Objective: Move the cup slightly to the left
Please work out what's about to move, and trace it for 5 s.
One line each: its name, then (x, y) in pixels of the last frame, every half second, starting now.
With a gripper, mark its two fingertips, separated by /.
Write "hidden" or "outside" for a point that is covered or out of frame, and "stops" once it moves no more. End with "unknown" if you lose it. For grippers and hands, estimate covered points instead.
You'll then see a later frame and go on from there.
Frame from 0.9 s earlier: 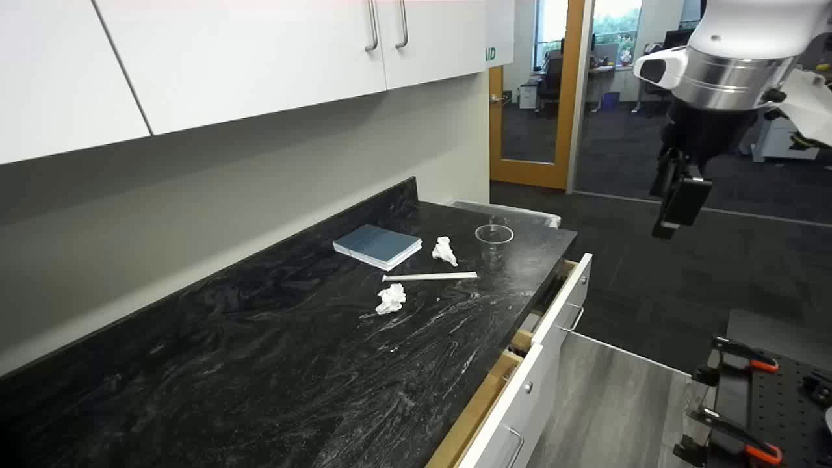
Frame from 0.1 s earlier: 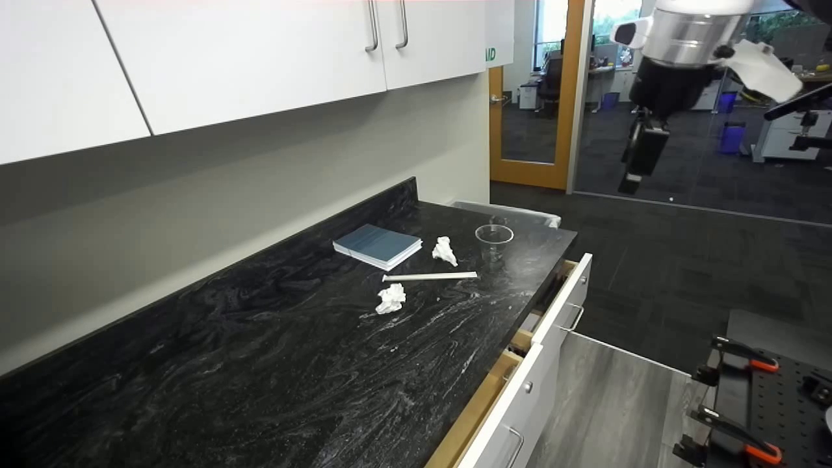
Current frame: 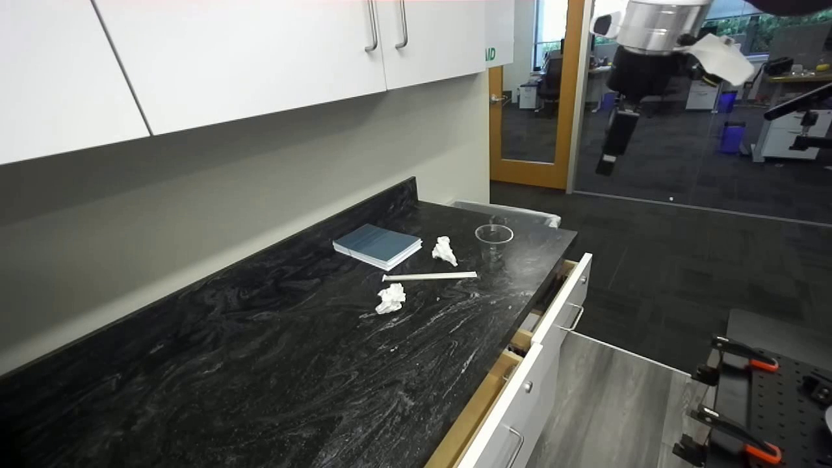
clear plastic cup: (493, 244) (493, 244) (493, 244) (493, 244) (493, 244) (491, 244) (487, 244) (484, 241) (492, 232) (467, 273) (431, 316)
gripper: (606, 149)/(603, 173) (564, 155)/(557, 174) (538, 171)/(525, 189) (505, 213)/(487, 230) (490, 224)/(471, 240) (487, 235)/(471, 249) (479, 243)/(474, 247) (476, 238)/(475, 238) (485, 225)/(484, 226) (465, 274)/(465, 276) (423, 330)/(423, 333)

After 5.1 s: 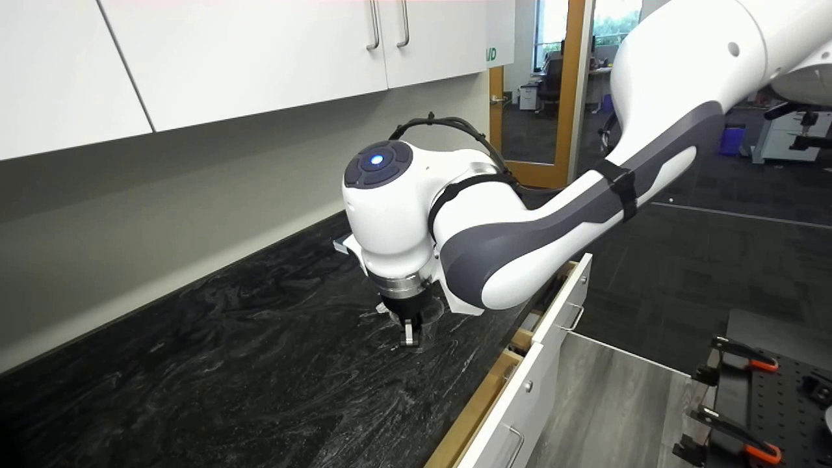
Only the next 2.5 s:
clear plastic cup: (421, 326) (415, 324) (408, 325) (400, 327) (392, 328) (391, 329)
gripper: (416, 332)/(416, 334) (406, 328)/(406, 331) (407, 332)/(407, 334) (393, 324)/(393, 326) (388, 325)/(386, 345) (378, 285)/(369, 332)

